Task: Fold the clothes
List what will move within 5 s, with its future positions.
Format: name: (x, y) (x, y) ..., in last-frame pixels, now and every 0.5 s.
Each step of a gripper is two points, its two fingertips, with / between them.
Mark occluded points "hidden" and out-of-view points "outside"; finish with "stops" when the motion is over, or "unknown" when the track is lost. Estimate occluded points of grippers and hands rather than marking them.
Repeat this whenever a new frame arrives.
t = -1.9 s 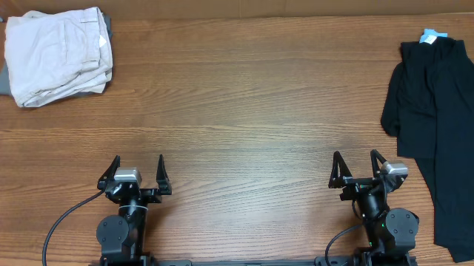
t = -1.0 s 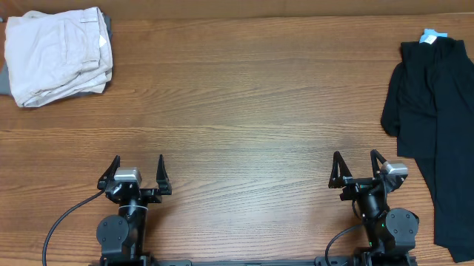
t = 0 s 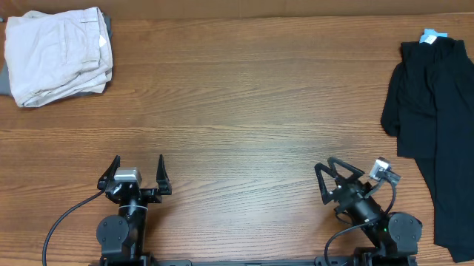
black t-shirt: (443, 127) (443, 127) (443, 127) (443, 127) (443, 127) (443, 127) (443, 127) (443, 127) (446, 126) (445, 125) (429, 127)
light blue printed shirt: (453, 122) (453, 122) (453, 122) (453, 122) (453, 122) (453, 122) (453, 122) (453, 122) (455, 121) (450, 122) (433, 125)
long black garment: (446, 144) (446, 144) (446, 144) (446, 144) (446, 144) (446, 144) (446, 144) (446, 144) (449, 143) (448, 142) (434, 144)
robot's right gripper: (316, 165)/(330, 158) (330, 159)/(339, 144) (344, 74)/(376, 83) (390, 68)/(427, 86) (383, 104)/(410, 116) (380, 112)/(404, 123) (378, 118)/(398, 127) (381, 122)/(391, 127) (390, 126)/(390, 126) (436, 79)/(436, 79) (421, 85)/(421, 85)

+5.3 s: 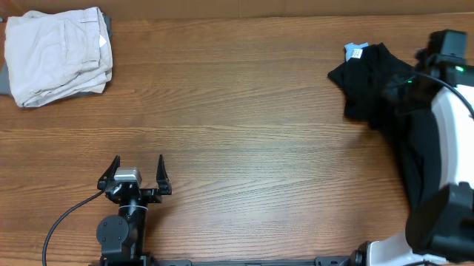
black t-shirt: (419, 129) (411, 133) (411, 133) (411, 133) (412, 130) (399, 109) (284, 107) (204, 145) (196, 151) stops
robot's right gripper: (386, 94)/(386, 94) (354, 90)/(376, 103) (383, 77)/(408, 93) (375, 100)/(395, 110) (389, 105)/(389, 105) (417, 44)/(417, 44) (258, 39)/(259, 39) (297, 49)/(332, 54) (355, 86)/(356, 86) (345, 108)/(345, 108) (345, 115)/(345, 115)

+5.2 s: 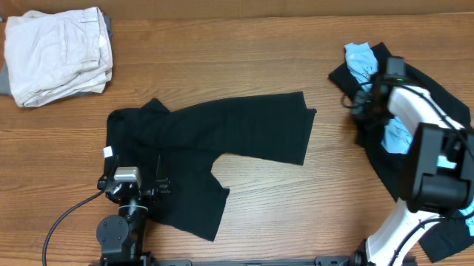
light blue printed shirt: (418, 129) (447, 112) (455, 112) stops
long black garment: (420, 149) (442, 158) (447, 163) stops
robot's left gripper: (118, 158)/(158, 155) (118, 158)/(158, 155) (118, 158)/(158, 155) (118, 158)/(158, 155) (118, 158)/(158, 155) (138, 148)/(176, 156) (132, 142)/(172, 147) (151, 164)/(183, 154) (188, 184)/(221, 179) (196, 189)/(228, 188) (198, 196)/(229, 195)
robot's right gripper: (364, 116)/(364, 116) (431, 122)/(431, 122) (466, 63)/outside (364, 5)/(398, 22) (294, 55)/(329, 65) (290, 60)/(323, 70) stops

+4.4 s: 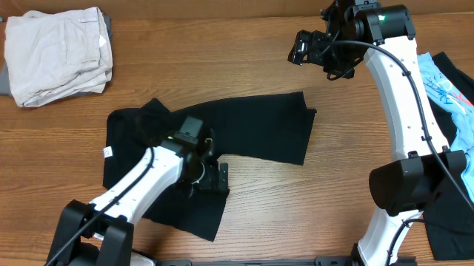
black t-shirt: (196, 151) (196, 151) (196, 150) (196, 149) (196, 149) (196, 149) (196, 149) (197, 148) (206, 142) (237, 114) (249, 97)
robot's left gripper: (193, 187)/(225, 184) (200, 194)/(231, 193) (202, 191)/(211, 192) (203, 186)/(203, 186) (201, 187)/(202, 187) (201, 186)/(203, 186) (201, 186)/(203, 186) (202, 186)/(202, 186) (200, 185)/(200, 185) (188, 138)/(189, 138) (163, 103)/(163, 103)
robot's right gripper: (290, 60)/(324, 69) (290, 60)/(324, 69) (290, 60)/(324, 69) (290, 59)/(323, 69) (300, 61)/(336, 68) (294, 81)/(318, 86) (291, 96)/(308, 99) (297, 96)/(302, 97) (304, 85)/(304, 85) (349, 47)/(349, 47) (389, 30)/(389, 30)

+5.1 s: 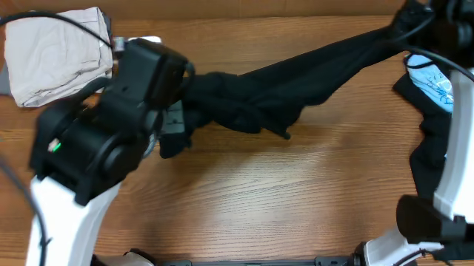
black t-shirt: (250, 95) (233, 100) (226, 95) (217, 107) (245, 105) (256, 99) (255, 98) stops
robot's left gripper: (152, 99)/(152, 99) (82, 86)/(82, 86) (106, 74)/(107, 74) (57, 109)/(57, 109) (111, 24)/(111, 24) (149, 37)/(186, 37) (191, 89)/(226, 91) (241, 144)/(272, 152) (230, 167)/(262, 172) (216, 160)/(246, 161) (223, 160)/(223, 160)
robot's right gripper: (398, 28)/(398, 29) (421, 9)/(421, 9) (402, 30)/(402, 30) (406, 43)/(406, 44) (404, 34)/(404, 34) (357, 29)/(385, 52) (339, 33)/(369, 51) (331, 35)/(362, 51) (316, 52)/(342, 67) (303, 60)/(329, 73) (304, 62)/(329, 74)

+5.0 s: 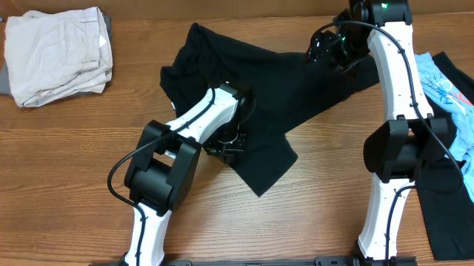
black t-shirt: (252, 98) (236, 103) (220, 107) (221, 107) (222, 107) (222, 107) (223, 107) (237, 104) (243, 103) stops
robot's left gripper: (223, 160)/(223, 160) (175, 152)/(175, 152) (160, 151)/(161, 151) (160, 151)/(161, 151) (160, 151)/(161, 151) (160, 151)/(161, 151) (160, 151)/(161, 151) (158, 152)/(160, 151) (157, 155)/(159, 154) (135, 136)/(171, 127) (121, 146)/(160, 135)
robot's right gripper: (304, 62)/(329, 74) (277, 82)/(303, 88) (236, 111)/(256, 108) (207, 130)/(227, 122) (210, 126)/(228, 120) (217, 130)/(228, 126) (232, 114)/(232, 114) (333, 16)/(334, 17) (372, 30)/(409, 38) (357, 30)/(393, 45) (387, 22)/(430, 44)

